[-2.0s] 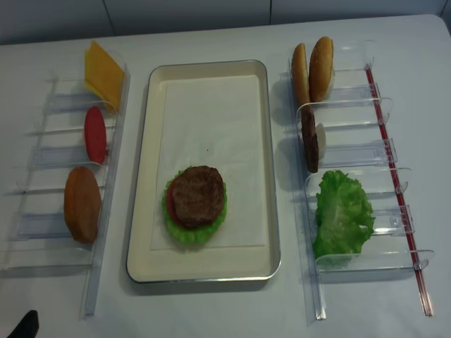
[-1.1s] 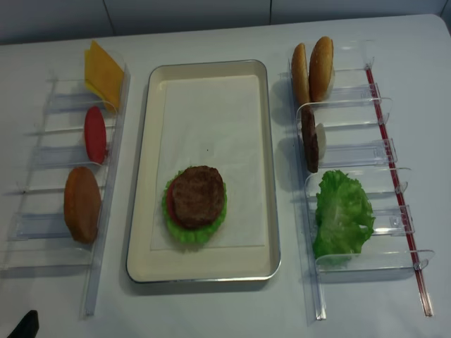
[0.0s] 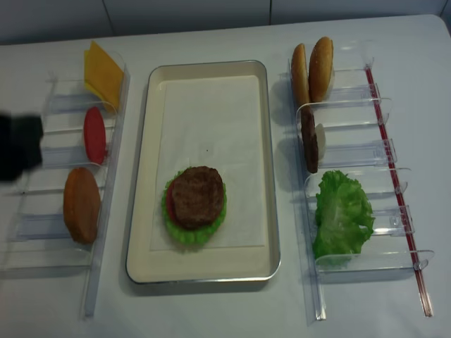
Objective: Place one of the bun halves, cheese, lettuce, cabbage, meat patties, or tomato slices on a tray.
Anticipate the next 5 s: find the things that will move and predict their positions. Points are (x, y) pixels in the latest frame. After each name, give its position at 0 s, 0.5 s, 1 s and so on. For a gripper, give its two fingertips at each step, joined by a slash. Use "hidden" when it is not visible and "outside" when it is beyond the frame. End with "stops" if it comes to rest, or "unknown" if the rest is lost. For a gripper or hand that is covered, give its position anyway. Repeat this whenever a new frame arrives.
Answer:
orange cheese slice: (104, 76) (104, 76) (104, 76) (104, 76) (104, 76) (104, 76) (104, 76) (106, 73) (107, 57) (105, 27) (141, 67)
black gripper: (40, 125)/(39, 156) (78, 25)/(73, 47) (89, 15)/(68, 26) (105, 18)/(83, 27) (102, 35)/(81, 43) (113, 47)/(89, 52) (115, 56)/(89, 59) (111, 59)/(95, 60) (105, 44)/(99, 44) (102, 11)/(97, 12) (137, 51)/(132, 54)

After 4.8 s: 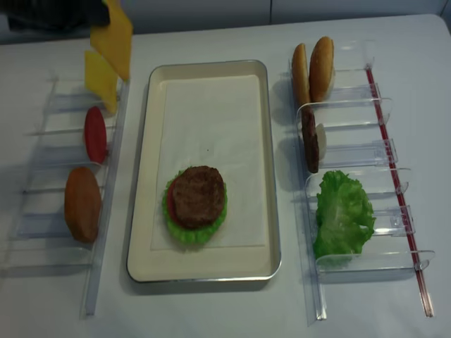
orange cheese slice: (111, 37) (173, 101) (193, 124) (201, 146) (198, 170) (198, 180) (198, 186) (194, 189) (194, 193) stops
black gripper: (108, 18)/(103, 20) (168, 86)/(163, 90) (188, 113)/(183, 118) (194, 136)/(189, 141) (191, 159)/(186, 164) (191, 169)/(186, 174) (191, 175)/(186, 180) (188, 176)/(180, 186) (194, 163)/(171, 192) (185, 148)/(165, 171) (147, 108)/(116, 117)

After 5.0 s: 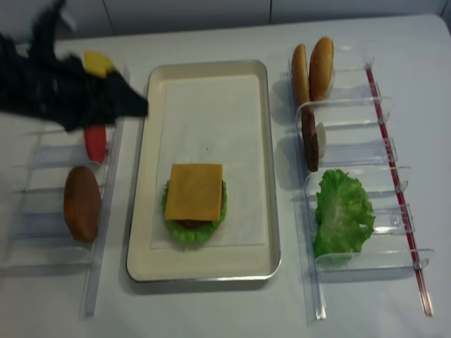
black gripper: (147, 108)/(116, 117) (55, 41)/(25, 61) outside outside outside (31, 303)/(0, 306) stops

